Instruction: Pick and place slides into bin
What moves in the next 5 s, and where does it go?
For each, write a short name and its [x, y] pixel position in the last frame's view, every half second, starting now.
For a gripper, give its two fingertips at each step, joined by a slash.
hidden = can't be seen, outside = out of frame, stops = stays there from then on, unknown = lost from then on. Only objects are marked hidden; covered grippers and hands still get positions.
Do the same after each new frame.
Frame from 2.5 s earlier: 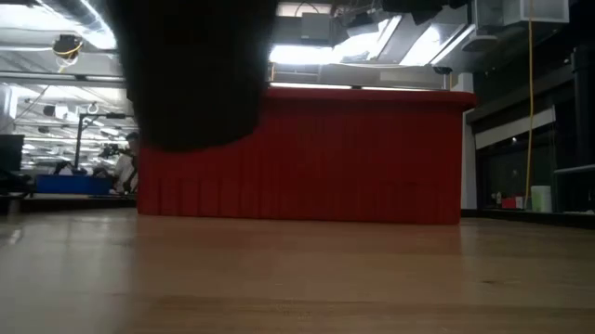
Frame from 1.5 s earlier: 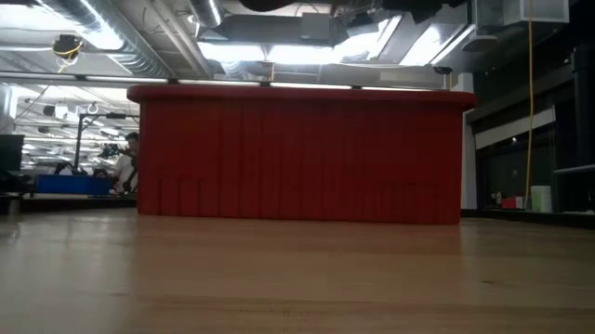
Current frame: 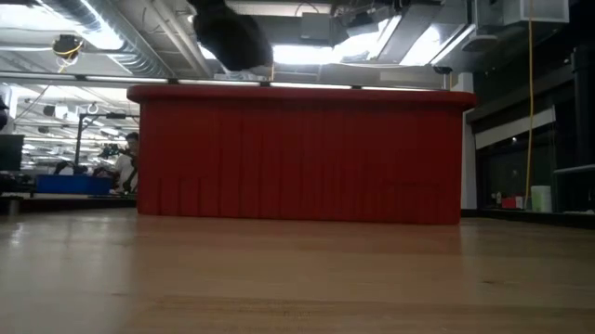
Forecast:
black slide sandal: [233, 39] [230, 66] hidden hidden hidden hidden hidden hidden hidden hidden hidden
robot's left gripper: [232, 18]/[232, 18] [227, 46]/[228, 46] [230, 93]/[230, 93] [232, 125]/[232, 126] [224, 144]/[224, 144] [221, 152]/[221, 152] [224, 159]/[224, 159] [223, 166]/[223, 166] [221, 168]/[221, 168] [220, 170]/[220, 170] [221, 169]/[218, 172]
robot's right gripper: outside [346, 6]/[346, 6] [346, 8]/[347, 8] stops

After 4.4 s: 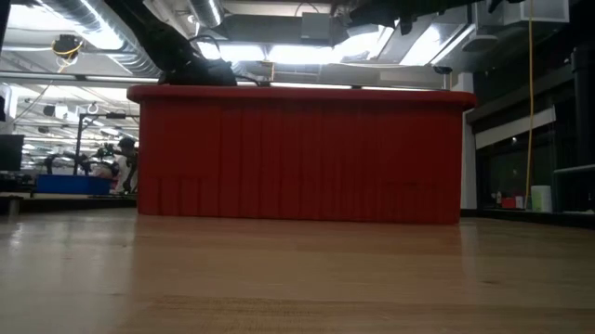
robot's left gripper: [221, 169]/[221, 169] [221, 169]/[218, 172] [222, 146]/[219, 150] [227, 76]/[227, 77] [212, 11]/[212, 11] [206, 12]/[206, 12] [176, 10]/[176, 10] [151, 26]/[151, 26] [147, 49]/[147, 49] [147, 62]/[147, 62] [157, 78]/[157, 78]
robot's right gripper: [347, 12]/[348, 12] [347, 12]/[348, 12] [347, 12]/[348, 12] [347, 8]/[347, 8] outside outside outside outside outside outside outside

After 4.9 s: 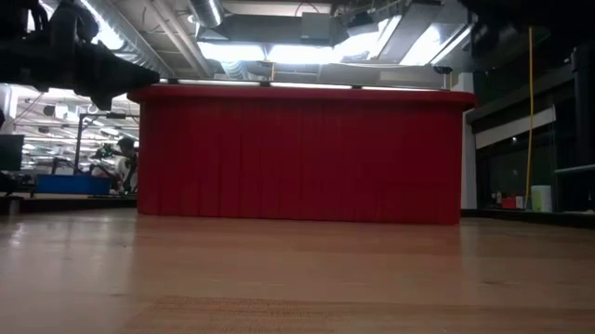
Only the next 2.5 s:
robot's right gripper: outside [486, 15]/[486, 15] [489, 33]/[487, 34] [489, 60]/[487, 60] [491, 65]/[489, 66] [491, 65]/[489, 66]

